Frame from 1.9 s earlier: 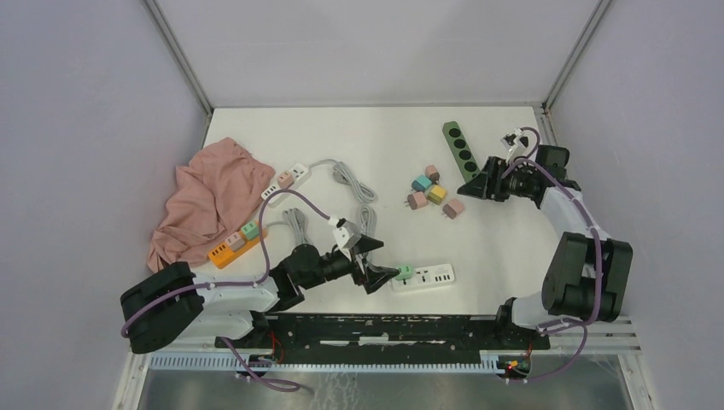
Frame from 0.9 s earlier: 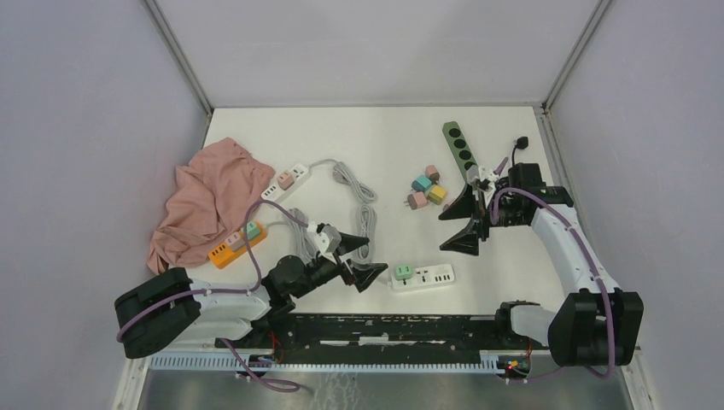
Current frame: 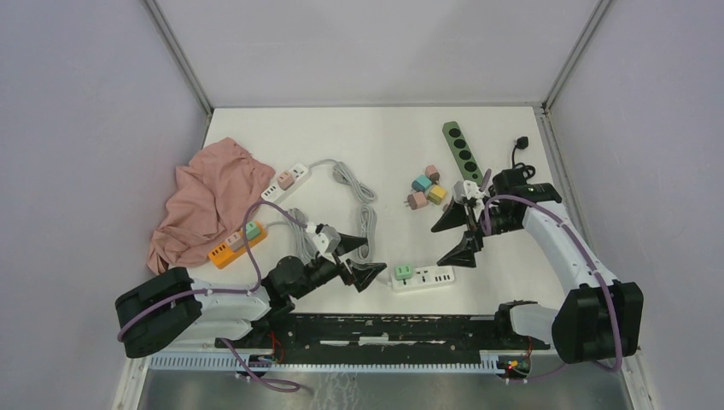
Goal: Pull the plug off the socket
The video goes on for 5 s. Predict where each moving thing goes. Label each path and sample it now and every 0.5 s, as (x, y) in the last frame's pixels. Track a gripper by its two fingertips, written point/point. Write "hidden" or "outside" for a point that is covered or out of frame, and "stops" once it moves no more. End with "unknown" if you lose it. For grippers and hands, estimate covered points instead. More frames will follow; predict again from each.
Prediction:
robot's left gripper: (368, 240)/(385, 263) (368, 241)/(385, 264) (368, 241)/(386, 264) (368, 242)/(386, 265) (368, 241)/(386, 264) (364, 242)/(383, 263) (358, 246)/(377, 268) (367, 256)/(382, 282) (379, 262)/(391, 292) (385, 266)/(396, 297) (394, 263)/(405, 293)
robot's right gripper: (437, 262)/(431, 231) (433, 266)/(427, 234) (430, 270)/(424, 239) (428, 272)/(422, 240) (426, 276)/(420, 244) (417, 281)/(410, 249) (404, 281)/(400, 265) (405, 274)/(403, 265) stops

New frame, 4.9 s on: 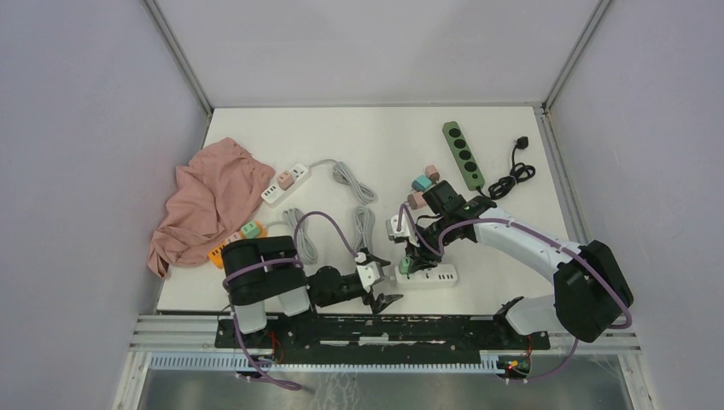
green plug adapter: (405, 266) (405, 266) (404, 265) (404, 267) (406, 266) (404, 262) (404, 270) (408, 257) (434, 222) (438, 215) (438, 215)
robot's right gripper: (408, 270)/(406, 261) (408, 270)/(405, 261) (405, 271)/(403, 262) (407, 272)/(404, 263) (408, 268)/(406, 260) (403, 269)/(401, 261) (407, 274)/(404, 266) (409, 262)/(408, 254) (429, 221)/(435, 217) (428, 212)/(453, 201) (432, 268)/(427, 236)

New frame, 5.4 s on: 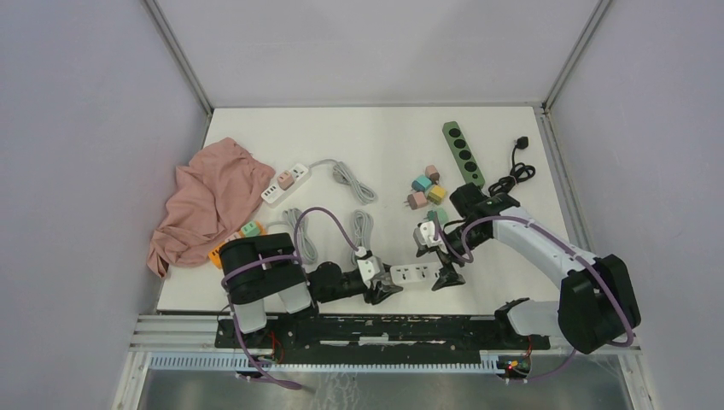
white power strip with grey cord: (421, 273) (422, 270) (423, 266) (429, 255) (448, 236) (462, 211) (466, 156) (479, 154) (491, 152) (500, 152) (501, 154)
robot's left gripper: (397, 271)/(403, 287) (399, 269)/(405, 286) (400, 264)/(406, 281) (396, 252)/(407, 277) (379, 233)/(396, 261) (363, 238)/(383, 263) (355, 237)/(375, 262) (351, 240)/(372, 263) (352, 242)/(372, 265) (356, 236)/(378, 258) (345, 214)/(369, 226)
robot's right gripper: (432, 288)/(417, 257) (422, 287)/(410, 256) (418, 284)/(411, 266) (418, 277)/(411, 260) (436, 251)/(434, 233) (446, 229)/(449, 212) (442, 148)/(452, 134) (464, 136)/(480, 130) (479, 161)/(495, 158) (475, 157)/(502, 152) (468, 142)/(495, 132)

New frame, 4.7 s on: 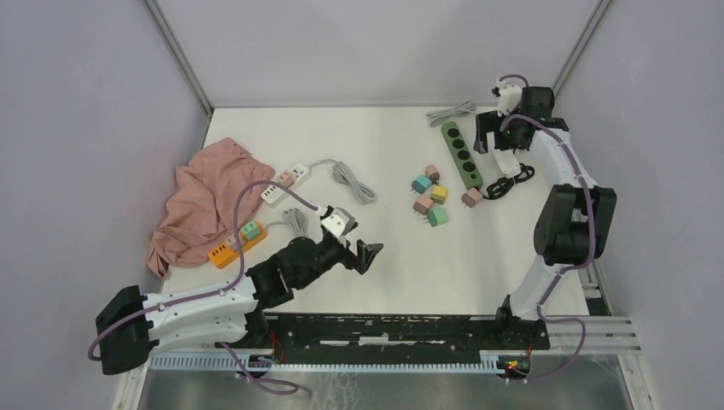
white power strip with grey cord: (286, 185) (286, 185) (286, 185) (286, 185) hidden hidden hidden hidden hidden (393, 219) (395, 220)
robot's left gripper: (358, 224)/(381, 243) (330, 204)/(355, 210) (324, 200)/(349, 192) (325, 183)/(351, 172) (331, 180)/(354, 172) (339, 182)/(352, 178) (352, 208)/(365, 205) (389, 243)/(402, 244) (431, 253)/(443, 254) (448, 251)/(467, 254) (433, 243)/(447, 257)
robot's right gripper: (476, 147)/(504, 141) (456, 164)/(477, 152) (448, 182)/(462, 171) (447, 182)/(461, 172) (447, 182)/(461, 173) (447, 183)/(461, 173) (447, 184)/(461, 174) (447, 184)/(462, 174) (451, 183)/(467, 173) stops

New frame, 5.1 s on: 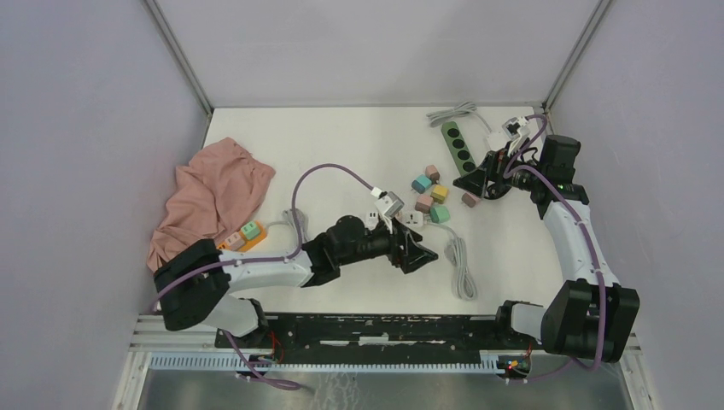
white power strip with grey cord: (395, 220) (395, 220) (395, 220) (395, 220) (395, 220) (395, 220) (394, 220) (402, 238) (411, 257) stops
pink plug adapter: hidden hidden (394, 217) (394, 217) (394, 217) (394, 217) (393, 217) (404, 235) (412, 255) stops
robot's left gripper: (423, 238)/(437, 255) (383, 224)/(404, 242) (354, 221)/(381, 236) (344, 221)/(373, 233) (338, 226)/(367, 237) (330, 230)/(359, 241) (327, 234)/(355, 245) (346, 246)/(368, 267) (370, 256)/(386, 283) (385, 256)/(402, 283) (388, 258)/(402, 278)
robot's right gripper: (455, 181)/(471, 172) (454, 178)/(470, 169) (454, 178)/(469, 169) (430, 201)/(440, 183) (402, 225)/(408, 196) (393, 231)/(393, 203) (391, 220)/(390, 210) (402, 235)/(399, 228) (417, 262)/(411, 255) stops

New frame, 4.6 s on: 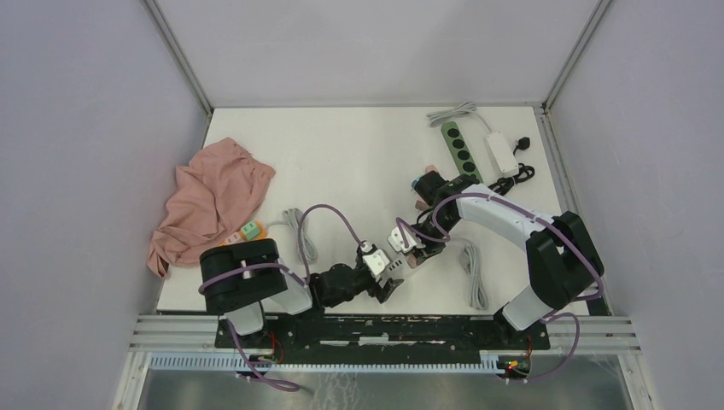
pink plug adapter: (413, 259) (412, 258) (412, 260) (413, 261) (413, 261) (413, 262) (418, 263) (415, 260) (424, 243) (434, 226) (444, 209)
robot's left gripper: (386, 255)/(403, 279) (391, 262)/(401, 276) (393, 263)/(403, 278) (393, 266)/(402, 281) (393, 265)/(403, 280) (394, 266)/(403, 282) (396, 266)/(405, 281) (395, 266)/(404, 281) (395, 266)/(404, 282) (395, 266)/(404, 281) (390, 260)/(406, 283)
robot's right gripper: (416, 263)/(411, 256) (415, 261)/(409, 255) (417, 261)/(412, 254) (412, 265)/(408, 257) (417, 265)/(412, 258) (414, 264)/(411, 257) (419, 267)/(414, 260) (417, 262)/(414, 254) (414, 266)/(410, 259) (421, 251)/(418, 243) (436, 204)/(441, 199)

